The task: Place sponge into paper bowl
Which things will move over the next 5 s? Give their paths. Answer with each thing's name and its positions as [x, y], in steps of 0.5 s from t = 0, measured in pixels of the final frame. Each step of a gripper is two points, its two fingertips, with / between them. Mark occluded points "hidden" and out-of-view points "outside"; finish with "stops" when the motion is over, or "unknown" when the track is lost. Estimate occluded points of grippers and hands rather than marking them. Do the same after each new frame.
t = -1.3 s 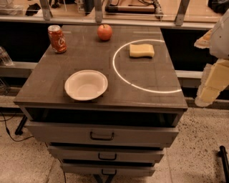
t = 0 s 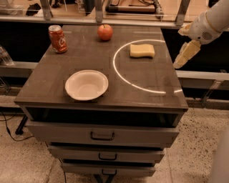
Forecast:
yellow sponge: [142, 51] [142, 51] [142, 51] [142, 51] [141, 52] [139, 51] [135, 45] [131, 38] [116, 47] [97, 65] [82, 90]
robot gripper: [176, 66]/[179, 32] [162, 61]/[170, 33] [152, 59]/[161, 35] [145, 58]/[153, 40] [144, 56]/[149, 44] [144, 53]/[146, 44] [141, 47]/[142, 37] [138, 41]/[139, 30] [123, 50]/[124, 37] [105, 68]/[105, 54] [90, 91]/[89, 79]

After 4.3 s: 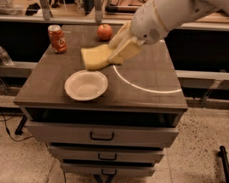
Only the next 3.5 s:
yellow sponge: [102, 57] [87, 82] [78, 86] [74, 77] [73, 68] [76, 68] [79, 72] [79, 72]
white paper bowl: [86, 85] [85, 85] [81, 81] [78, 77] stops
robot gripper: [110, 61]/[110, 46] [95, 84]/[94, 71] [86, 87]/[86, 75] [81, 78]/[82, 66] [79, 70]/[81, 57] [79, 71]/[82, 46] [89, 70]/[94, 32] [98, 65]/[104, 23]

